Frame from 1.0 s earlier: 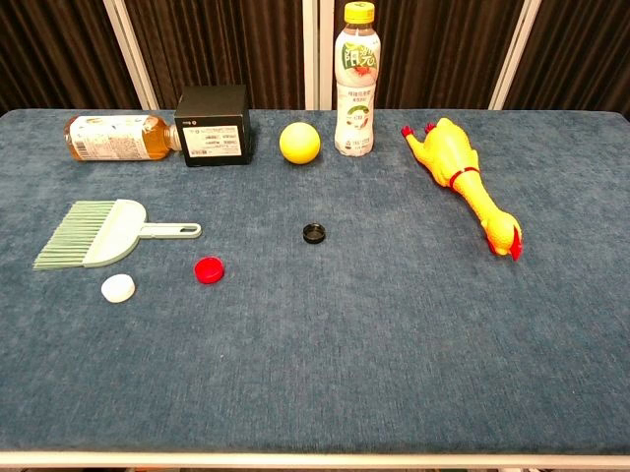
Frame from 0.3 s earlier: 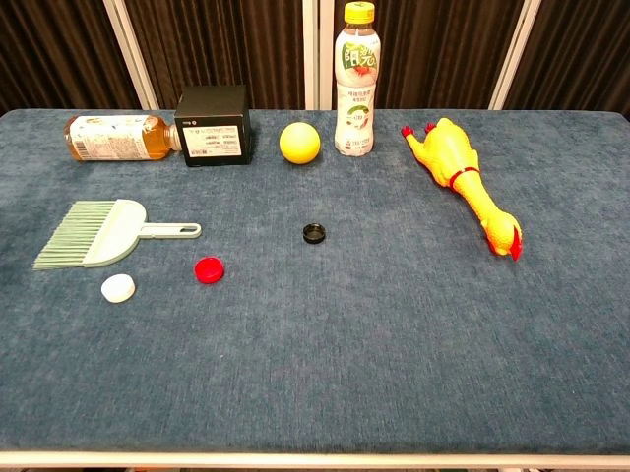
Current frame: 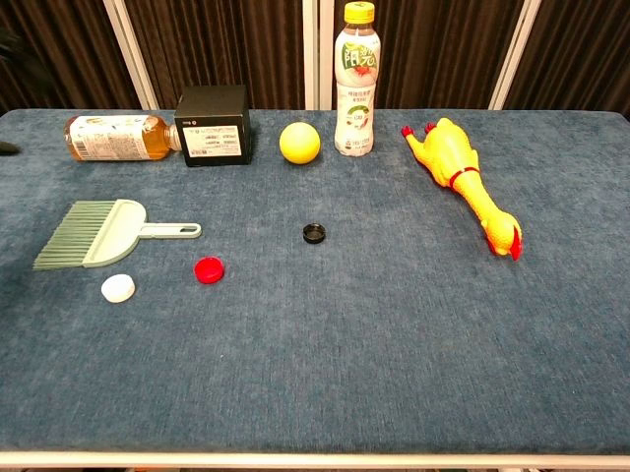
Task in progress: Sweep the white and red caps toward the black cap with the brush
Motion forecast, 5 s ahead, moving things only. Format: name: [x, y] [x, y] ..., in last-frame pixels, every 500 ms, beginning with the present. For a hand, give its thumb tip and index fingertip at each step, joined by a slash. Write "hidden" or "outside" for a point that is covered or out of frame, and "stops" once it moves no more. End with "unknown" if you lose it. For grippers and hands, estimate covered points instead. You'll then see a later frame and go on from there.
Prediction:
pale green brush: [108, 233] [108, 233] [108, 233] [108, 233] [108, 234] [108, 233] [108, 216] [69, 202] [97, 253] [160, 250] [251, 231]
red bottle cap: [209, 269] [209, 269] [209, 269] [209, 269] [209, 269] [209, 269] [209, 269] [209, 269] [209, 269] [209, 269] [245, 268]
five-fingered robot hand: [19, 149]/[47, 90] [124, 221]/[151, 178] [155, 235]/[180, 199] [158, 241]/[183, 211] [162, 245]/[185, 220] [163, 237]/[180, 214] [153, 197]/[163, 169] [95, 166]/[100, 137] [130, 215]/[134, 186] [204, 215]/[203, 189] [297, 193]/[293, 168]

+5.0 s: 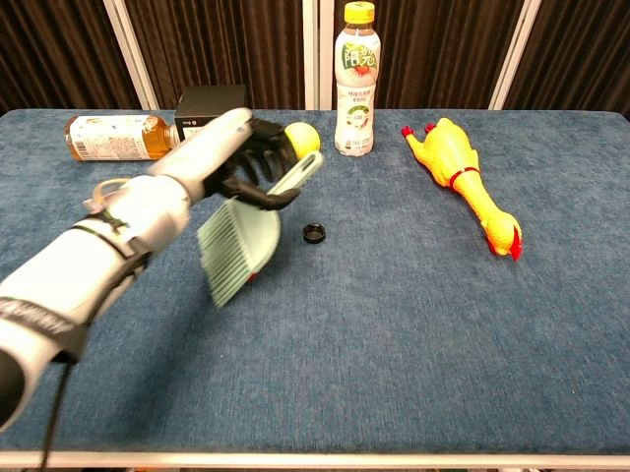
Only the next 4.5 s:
pale green brush: [251, 231] [285, 193] [248, 207] [283, 232] [311, 219] [323, 200] [236, 176] [157, 233] [169, 249] [169, 249]
white bottle cap: hidden [256, 249] [256, 249] hidden hidden hidden [308, 234] stops
red bottle cap: [245, 268] [268, 265] [268, 265] hidden hidden [317, 254] stops
black bottle cap: [314, 233] [314, 233] [314, 233] [314, 233] hidden hidden [330, 227] stops
five-fingered robot hand: [297, 193]/[293, 168] [333, 147]/[329, 119] [295, 160]/[291, 134] [326, 181]/[319, 158] [352, 166]/[344, 143] [366, 148]/[360, 124] [282, 139]/[281, 111] [213, 227]/[234, 192] [210, 234]/[254, 169] outside

